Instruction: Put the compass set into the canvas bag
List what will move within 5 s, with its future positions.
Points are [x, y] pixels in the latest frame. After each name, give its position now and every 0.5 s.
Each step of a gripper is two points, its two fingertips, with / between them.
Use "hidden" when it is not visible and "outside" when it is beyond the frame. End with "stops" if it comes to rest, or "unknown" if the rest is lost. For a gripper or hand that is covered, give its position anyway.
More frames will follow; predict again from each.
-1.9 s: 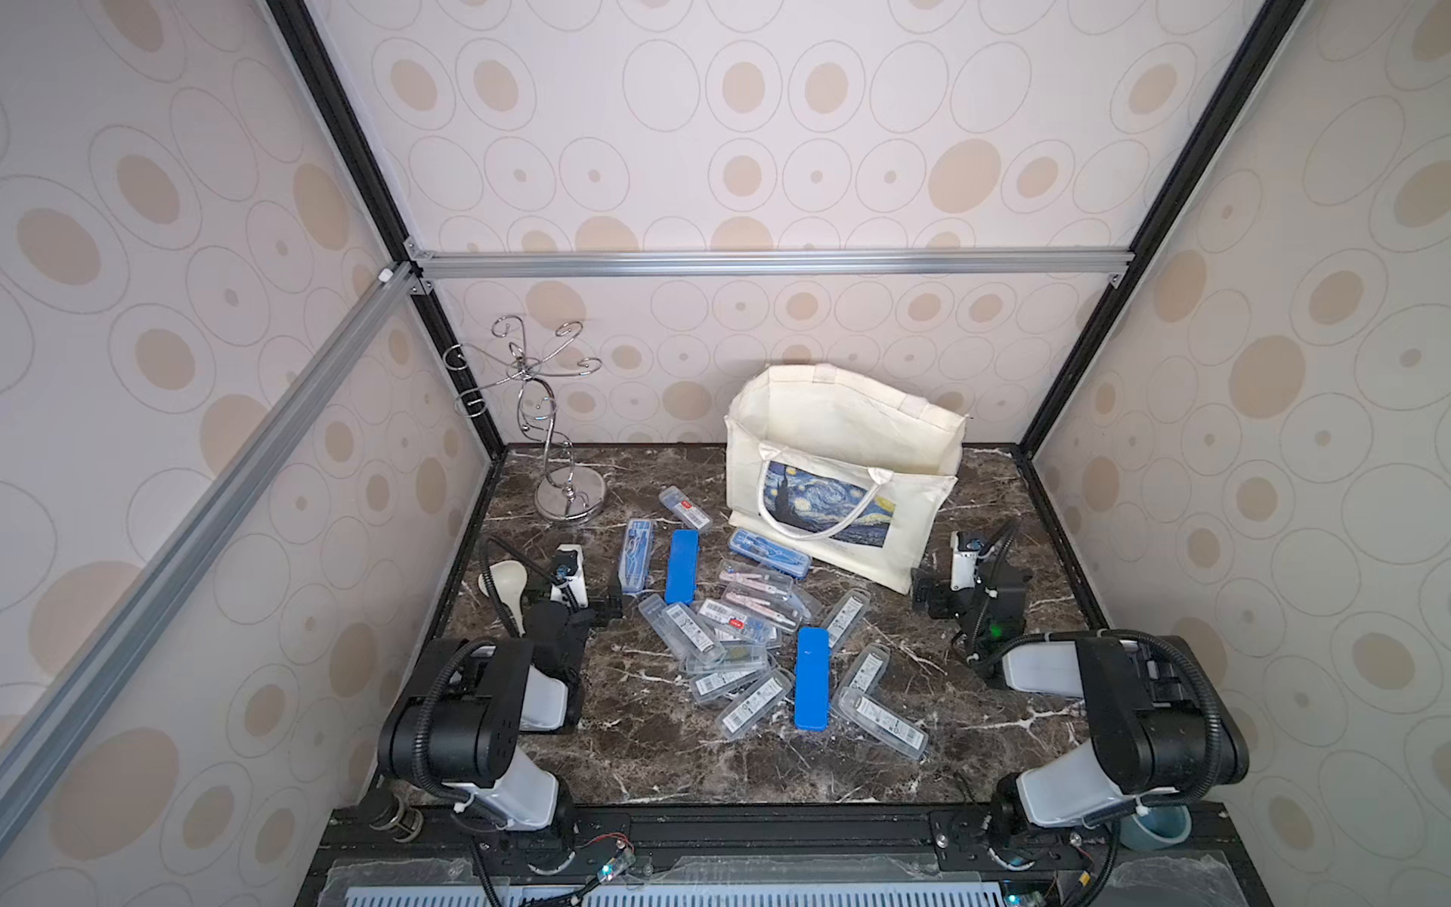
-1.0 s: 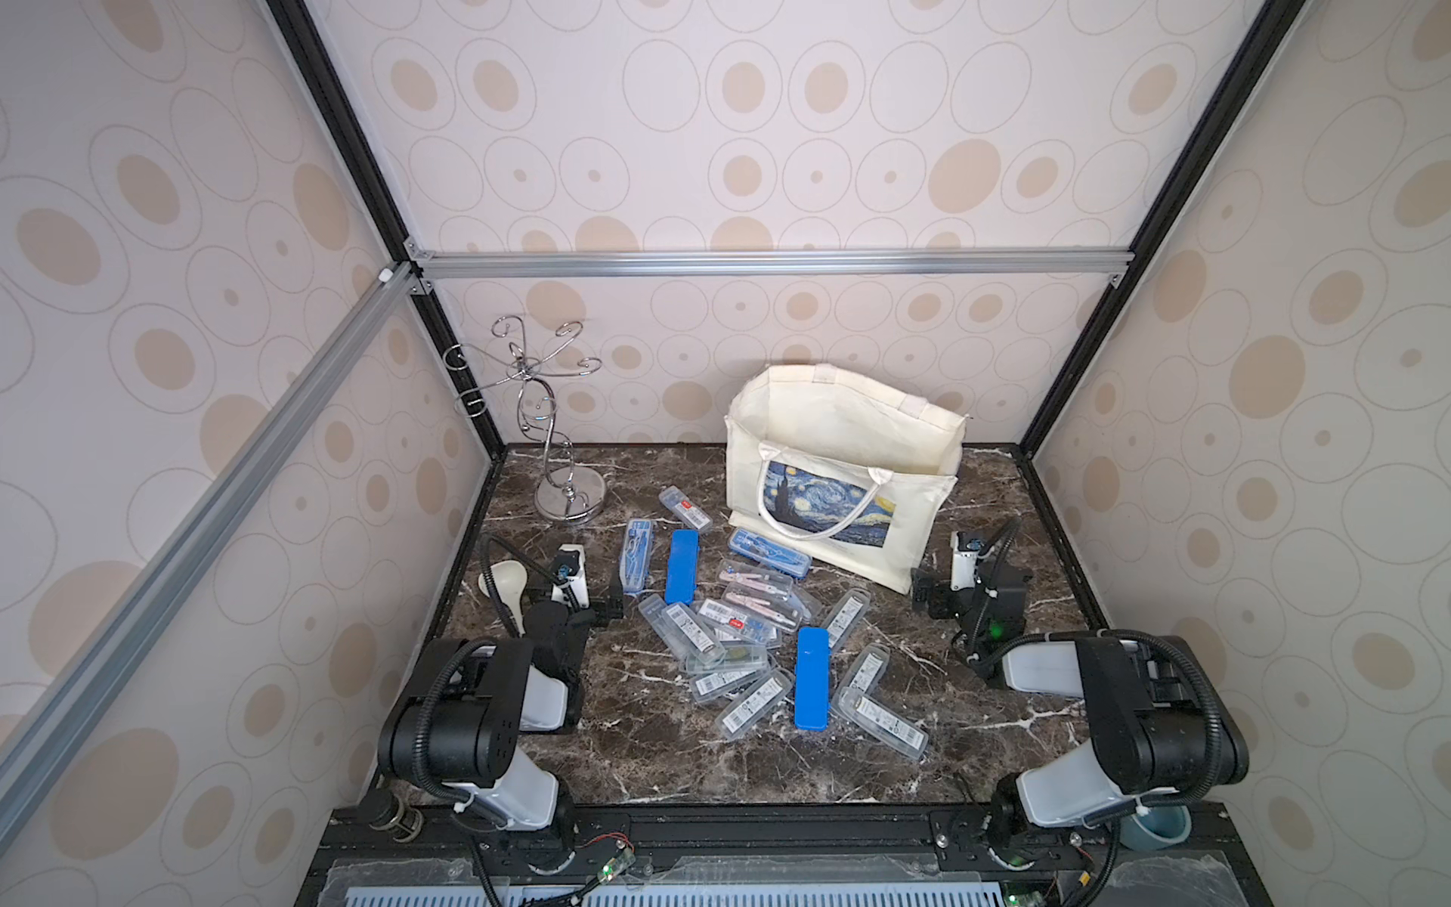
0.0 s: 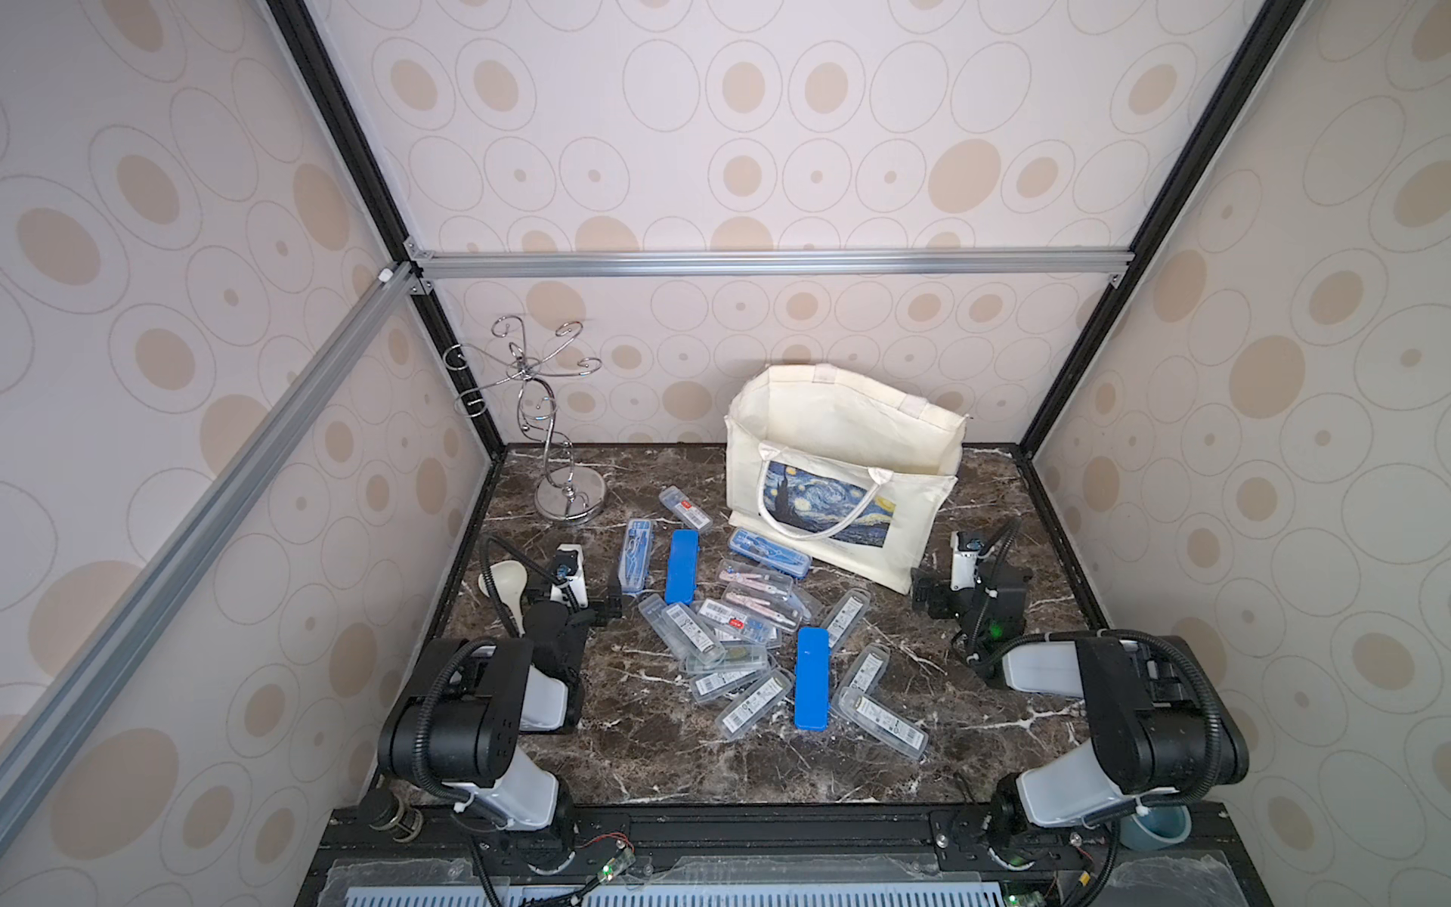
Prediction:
clear compass case with white label: [689, 628] [689, 628] [689, 628] [689, 628] hidden hidden hidden hidden [714, 565] stops
robot's left gripper: [558, 565]/[613, 565] [533, 552]/[592, 544] [574, 563]/[624, 542] [637, 621]/[684, 598] [663, 639]/[707, 619] [674, 639]/[702, 625] [678, 634]/[698, 624] [672, 630]/[693, 622] [713, 590]/[731, 591] [729, 586]/[745, 589] [727, 585]/[743, 589]
robot's right gripper: [913, 571]/[963, 568] [924, 552]/[977, 552] [934, 574]/[987, 591] [882, 620]/[930, 621] [827, 624]/[870, 608] [813, 621]/[855, 603] [805, 625]/[845, 606] [769, 603]/[805, 586] [729, 576]/[752, 566] [721, 565]/[733, 560] [717, 564]/[723, 561]

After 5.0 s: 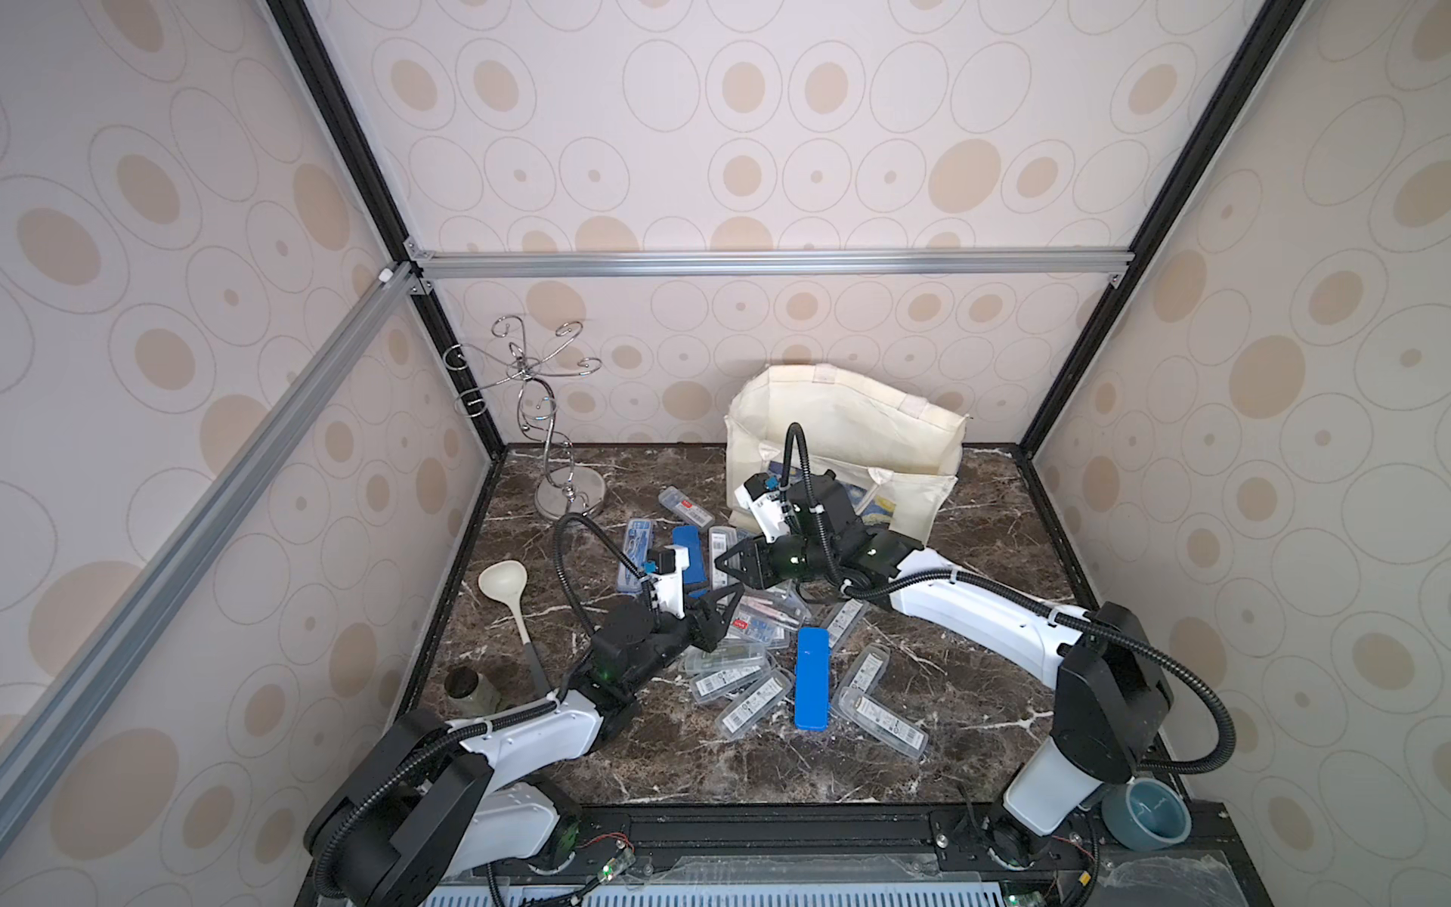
robot's left gripper: [727, 585]/[743, 589] [716, 577]/[754, 591] [690, 579]/[733, 590] [689, 589]/[733, 596] [690, 593]/[735, 599] [683, 592]/[728, 593] [661, 596]/[710, 585] [630, 584]/[681, 564] [616, 578]/[660, 560] [622, 561]/[661, 548] [622, 562]/[658, 553]
robot's right gripper: [717, 564]/[723, 561] [718, 541]/[724, 537] [779, 415]/[788, 412] [851, 425]/[860, 424] [858, 468]/[866, 466] [864, 487]/[872, 484] [853, 481]/[881, 473] [857, 432]/[890, 425] [821, 516]/[849, 492] [766, 603]/[787, 570] [755, 613]/[776, 580]

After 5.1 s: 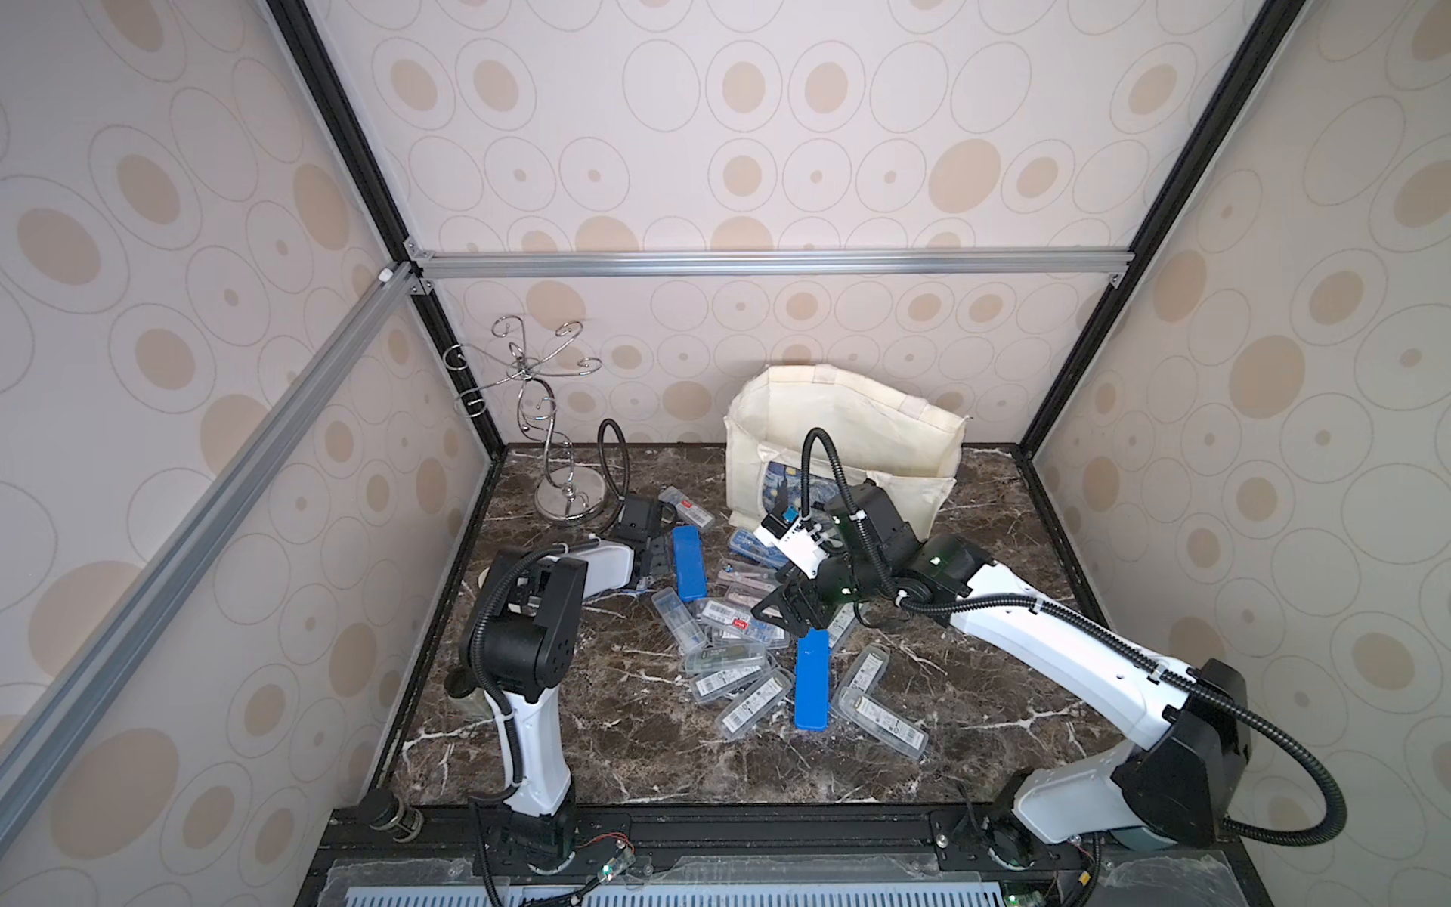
clear case with blue compass: [653, 558] [653, 557] [652, 551] [663, 534] [691, 522] [694, 517] [692, 519] [715, 473] [830, 421] hidden hidden
robot's left gripper: [623, 562]/[656, 554] [627, 561]/[653, 555] [624, 562]/[650, 556] [655, 556]/[679, 554] [688, 539]/[709, 546] [687, 537]/[709, 544] [676, 533]/[710, 543] [664, 534]/[708, 547] [645, 548]/[693, 548] [639, 563]/[688, 555] [634, 599]/[683, 584]
robot's right gripper: [755, 613]/[775, 581] [751, 611]/[773, 579] [748, 599]/[774, 571] [737, 555]/[768, 533] [710, 502]/[737, 490] [691, 503]/[711, 497] [686, 505]/[693, 503] [707, 452]/[714, 449] [833, 366]/[842, 364] [861, 437]/[870, 435] [855, 463]/[863, 460]

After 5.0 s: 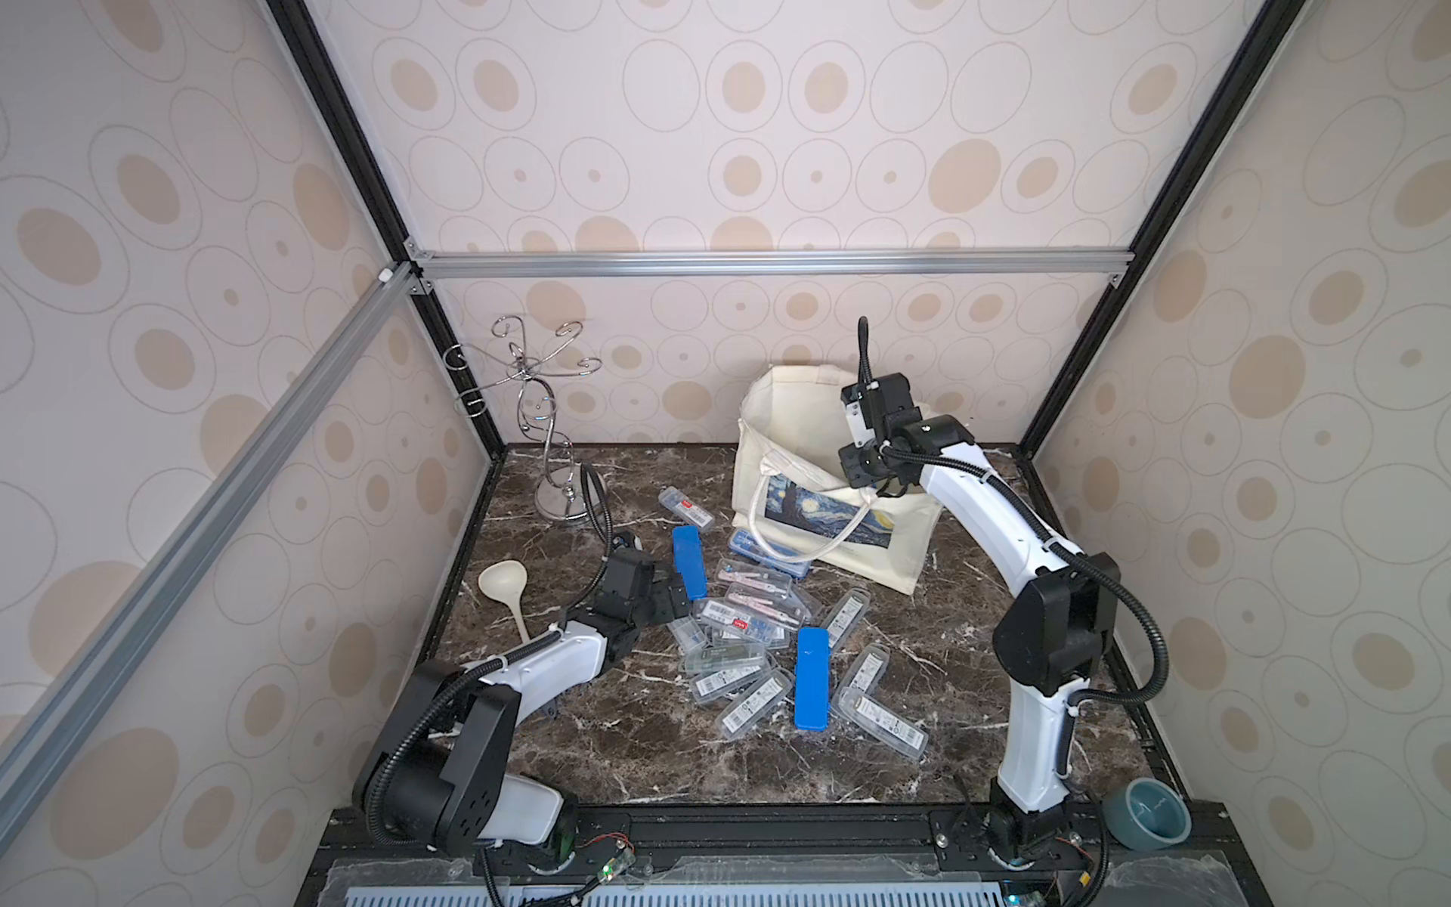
translucent grey-blue compass case: [678, 621] [678, 621] [678, 621] [678, 621] [678, 621] [676, 621] [674, 621] [677, 603] [682, 580] [687, 558] [684, 549]
robot's left gripper: [634, 601]/[683, 585] [634, 603]/[683, 586] [635, 603]/[683, 586] [635, 606]/[683, 589] [646, 617]/[688, 601] [658, 612]/[684, 602] [662, 610]/[681, 602] [652, 598]/[671, 590] [660, 556]/[678, 546] [673, 532]/[687, 523] [677, 529]/[690, 521]
robot's right gripper: [855, 464]/[862, 462] [849, 473]/[861, 469] [842, 461]/[868, 451] [851, 433]/[883, 421] [797, 542]/[822, 517] [786, 561]/[810, 537] [780, 560]/[804, 535] [765, 562]/[789, 538] [742, 575]/[763, 553] [707, 575]/[726, 557] [688, 570]/[704, 557]

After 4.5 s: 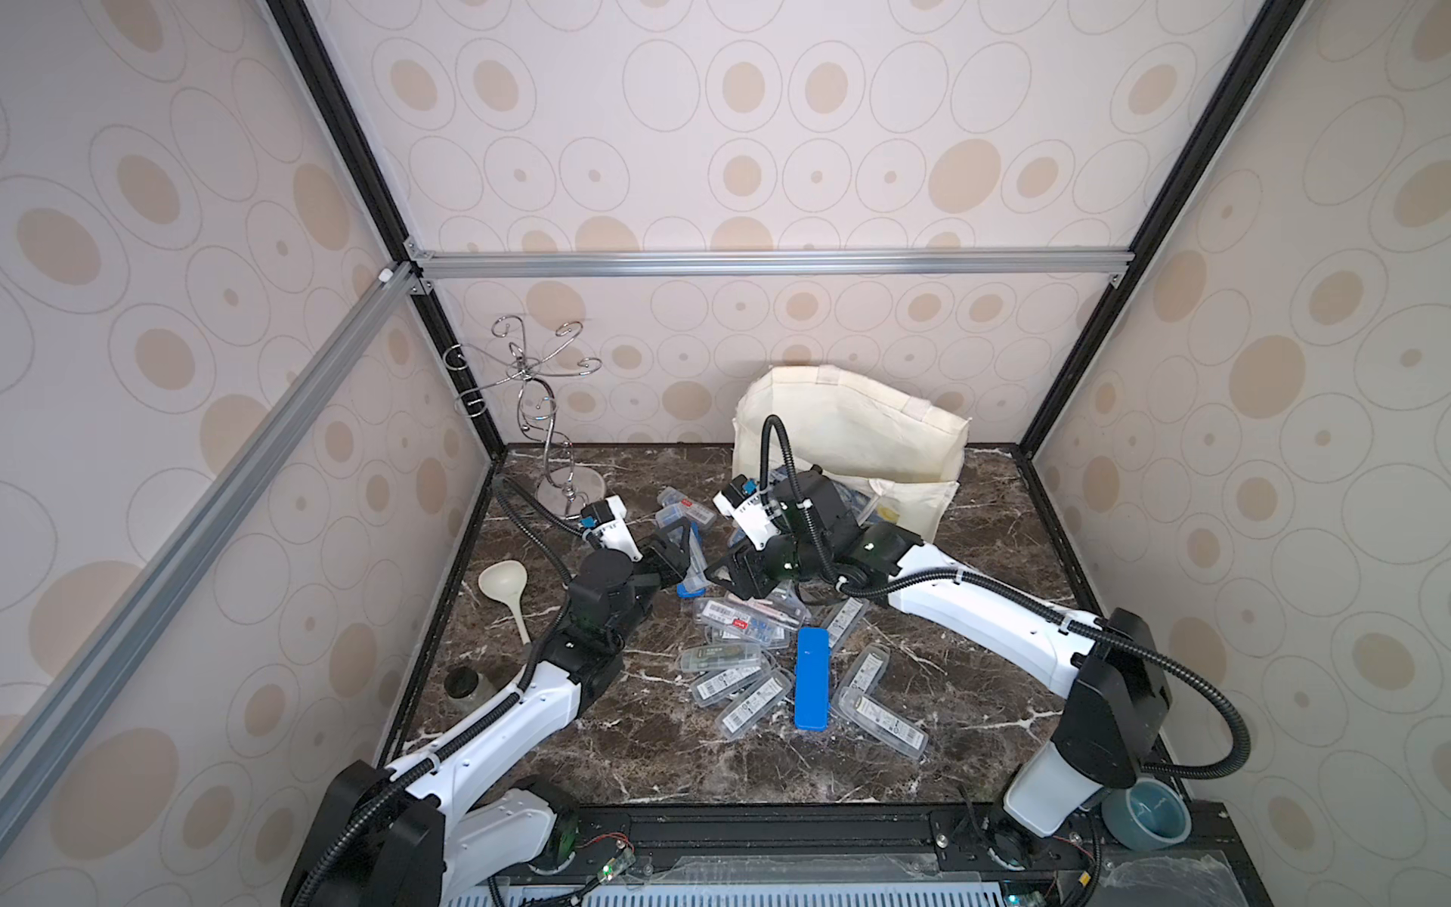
translucent grey-blue compass case: [687, 558] [684, 549] [682, 540] [687, 510] [736, 460] [837, 430] hidden hidden hidden hidden hidden
robot's left gripper: [673, 532]/[687, 523] [677, 529]/[690, 521] [674, 531]/[688, 522] [651, 527]/[689, 511] [640, 539]/[681, 531] [655, 554]/[697, 545] [658, 568]/[702, 555] [653, 585]/[700, 566] [651, 597]/[698, 577] [648, 599]/[696, 579] [645, 609]/[694, 589]
robot's right gripper: [707, 575]/[726, 557] [688, 570]/[704, 557] [688, 565]/[694, 561] [690, 545]/[696, 540] [737, 453]/[744, 448] [843, 433]/[851, 431] [859, 484]/[867, 482] [875, 491]/[883, 490] [863, 478]/[887, 474] [856, 449]/[882, 446] [806, 534]/[828, 516]

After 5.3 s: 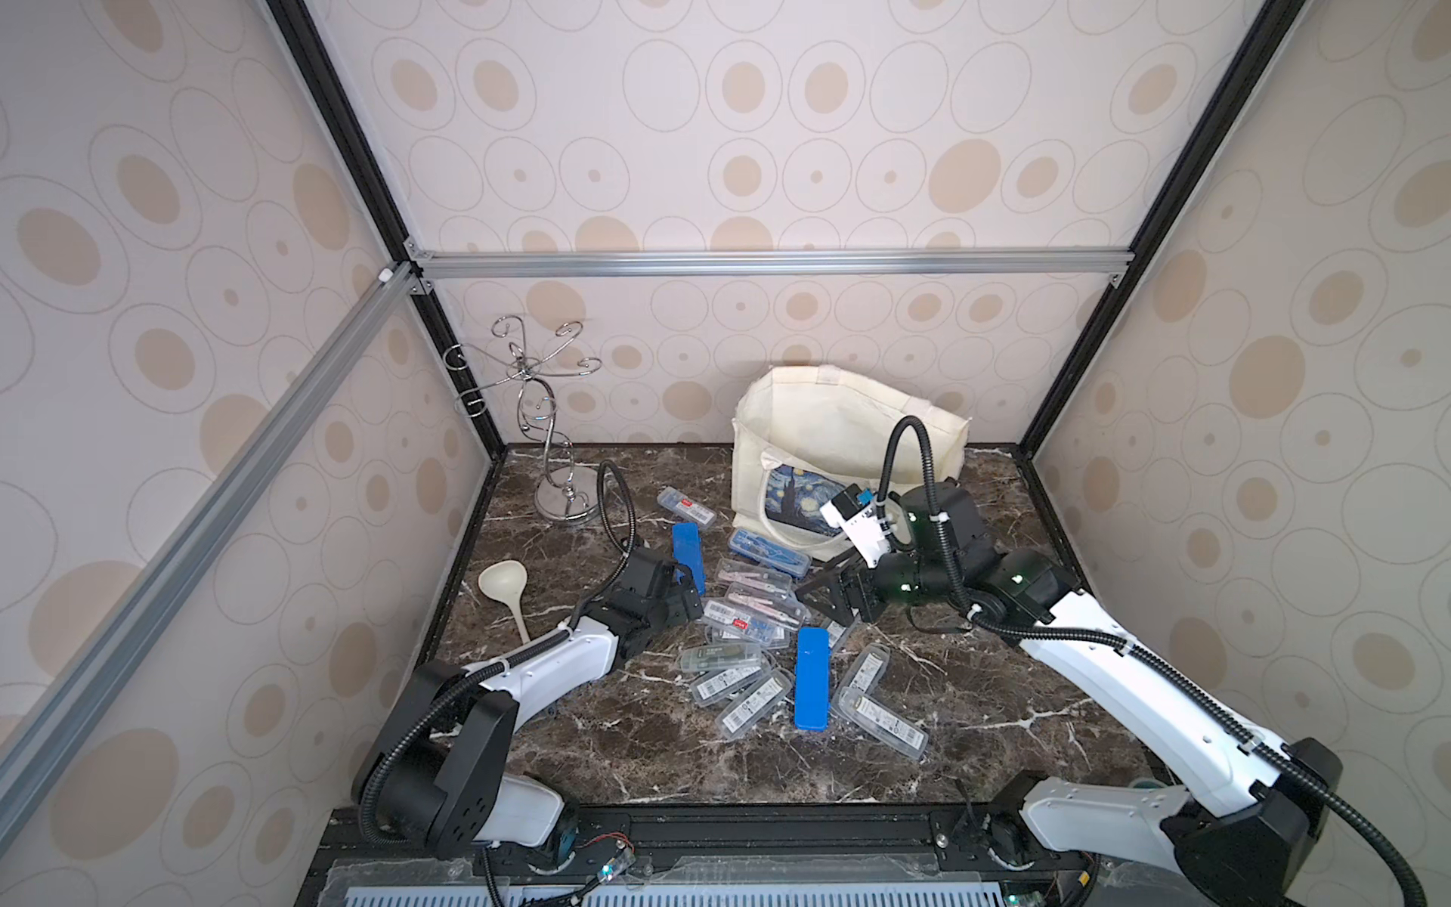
solid blue compass case: [689, 562] [689, 562] [689, 562] [687, 568] [682, 574] [687, 556] [700, 543] [707, 534] [706, 533] [709, 529] [755, 463]
robot's left gripper: [645, 610]/[694, 591] [658, 587]/[706, 572] [667, 563]/[710, 554] [673, 564]/[700, 558] [666, 572]/[691, 566] [679, 554]/[705, 549] [701, 550]/[726, 554] [702, 537]/[727, 544] [701, 537]/[726, 545] [691, 536]/[735, 549] [690, 544]/[734, 557]
robot's right gripper: [798, 593]/[823, 570] [780, 599]/[811, 580] [785, 587]/[818, 568] [768, 574]/[799, 553] [752, 559]/[783, 539] [741, 541]/[773, 522] [718, 510]/[750, 496] [702, 506]/[729, 497] [702, 508]/[710, 506] [701, 507]/[708, 505] [744, 439]/[751, 436]

